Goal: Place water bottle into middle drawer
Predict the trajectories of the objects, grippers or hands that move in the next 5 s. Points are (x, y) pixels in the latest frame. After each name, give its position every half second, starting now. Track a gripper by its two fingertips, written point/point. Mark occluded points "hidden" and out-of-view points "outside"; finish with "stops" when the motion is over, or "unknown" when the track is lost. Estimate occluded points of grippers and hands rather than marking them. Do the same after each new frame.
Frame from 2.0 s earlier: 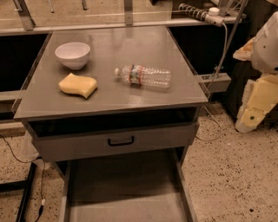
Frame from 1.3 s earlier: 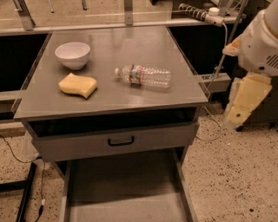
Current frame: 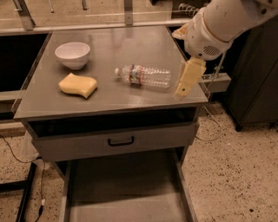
robot gripper with yellow fingers: (178, 97)/(173, 35) (170, 94)/(169, 38) (165, 94)/(167, 45) (159, 94)/(163, 49) (153, 95)/(156, 52) (150, 97)/(154, 55) (147, 98)/(151, 57) (145, 94)/(149, 63) (144, 90)/(147, 67) (143, 87)/(146, 69) (143, 87)/(146, 69)

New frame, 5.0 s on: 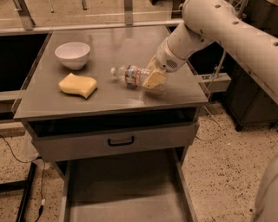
clear plastic water bottle: (140, 77) (142, 76) (147, 71) (158, 81) (167, 98) (173, 120) (172, 140) (170, 145) (163, 160) (161, 172) (160, 177)
robot gripper with yellow fingers: (143, 87)/(146, 69) (146, 85)/(148, 68) (151, 82)/(152, 64) (163, 93)/(165, 71) (172, 113)/(175, 88) (178, 135)/(181, 110) (177, 155)/(181, 131) (175, 159)/(178, 137) (167, 173)/(170, 152) (164, 185)/(168, 165) (163, 190)/(167, 171)

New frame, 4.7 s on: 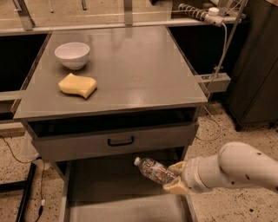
clear plastic water bottle: (161, 175) (160, 178) (156, 181) (150, 183) (145, 186) (140, 186) (137, 188) (134, 192) (133, 194) stops
robot gripper with yellow fingers: (164, 187)/(168, 168) (163, 191)/(167, 173) (159, 194)/(163, 176) (154, 196)/(158, 178) (149, 199)/(152, 181) (144, 197)/(147, 180) (141, 199)/(144, 182) (138, 203)/(141, 186) (137, 205)/(140, 188) stops

